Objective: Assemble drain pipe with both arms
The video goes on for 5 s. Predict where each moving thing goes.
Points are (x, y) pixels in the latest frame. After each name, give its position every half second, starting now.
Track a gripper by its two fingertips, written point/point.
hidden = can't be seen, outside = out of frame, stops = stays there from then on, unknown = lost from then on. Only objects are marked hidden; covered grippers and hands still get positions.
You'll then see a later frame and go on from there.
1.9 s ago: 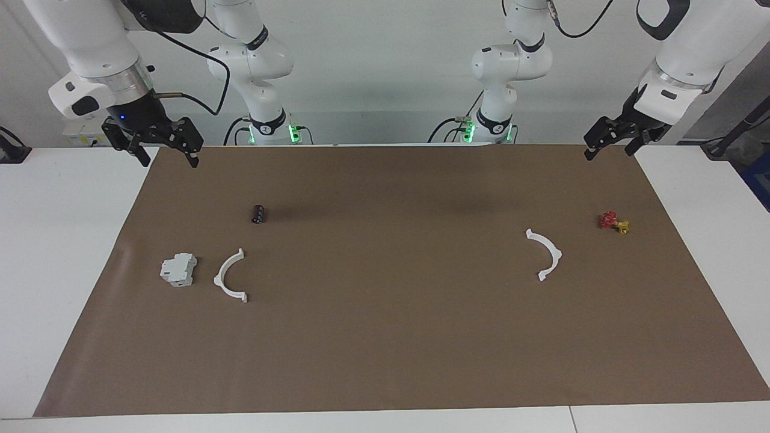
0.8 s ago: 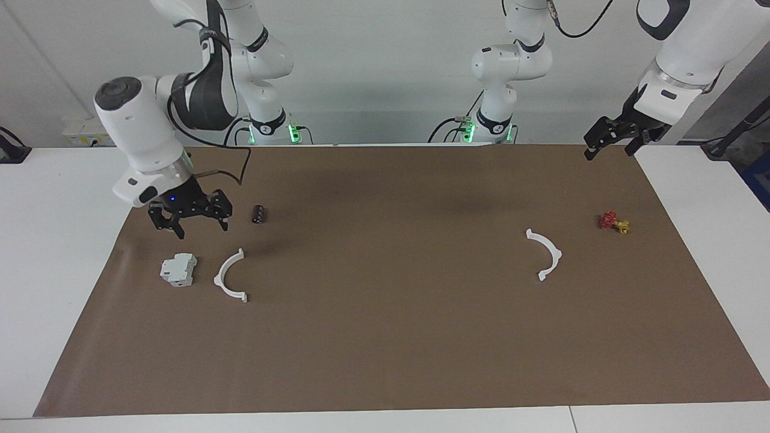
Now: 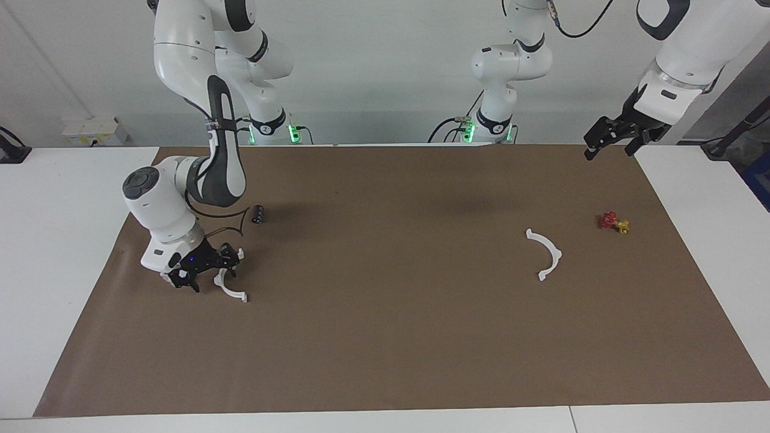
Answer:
white half-ring pipe clamp: (230, 275) (230, 275) (248, 274) (317, 262) (378, 247) stops
robot's right gripper: (199, 289)/(231, 276) (212, 288)/(220, 285) (242, 281)/(250, 279) (328, 260)/(336, 259) (361, 254)/(369, 253) (367, 253)/(374, 252) (368, 252)/(375, 251) (369, 252)/(376, 251) (356, 251)/(385, 246) (283, 238)/(321, 239) (208, 212)/(246, 214)

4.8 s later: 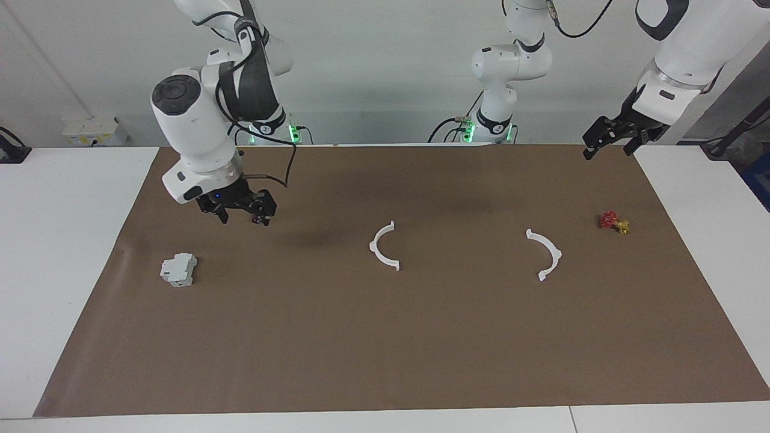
white half-ring pipe clamp: (546, 254) (546, 254) (546, 254) (546, 254) (546, 254) (539, 255) (501, 252) (473, 253) (456, 258) (432, 256) (420, 249)
robot's left gripper: (591, 156)/(628, 151) (579, 189)/(613, 182) (560, 224)/(588, 216) (548, 241)/(571, 228) (541, 254)/(562, 241) (544, 250)/(546, 249) (509, 249)/(511, 248) (464, 240)/(466, 239) (461, 251)/(463, 250) (434, 251)/(436, 250) (424, 243)/(426, 242)
robot's right gripper: (228, 221)/(266, 223) (177, 206)/(215, 208) (153, 189)/(194, 189) (142, 156)/(187, 156) stops

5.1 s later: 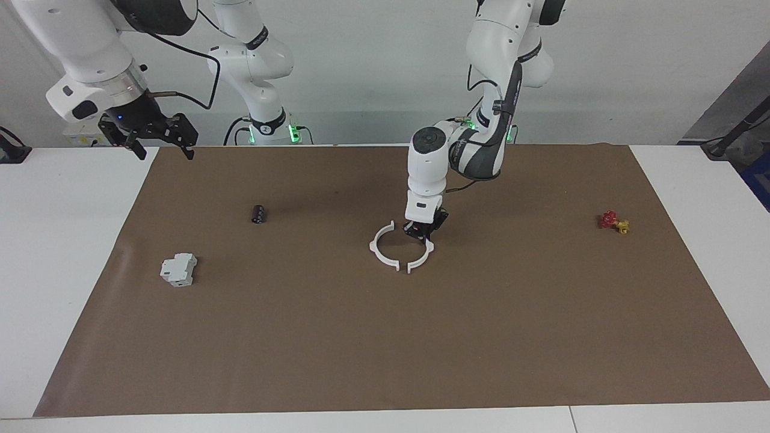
robot's left gripper: (423, 243)/(425, 242) (418, 240)/(420, 239) (415, 239)/(417, 238) (411, 238)/(413, 237) (411, 238)/(413, 237) (404, 242)/(420, 232) (439, 230)/(468, 214) (545, 205)/(584, 197) (581, 178)/(624, 172) (579, 167)/(622, 163) (592, 157)/(633, 152)

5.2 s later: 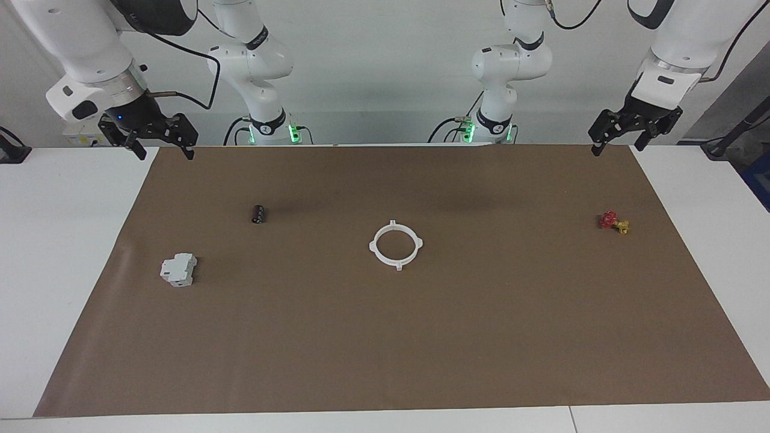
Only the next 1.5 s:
robot's left gripper: (600, 152)/(640, 146) (595, 142)/(633, 138) (587, 137)/(625, 134) (586, 137)/(624, 134)

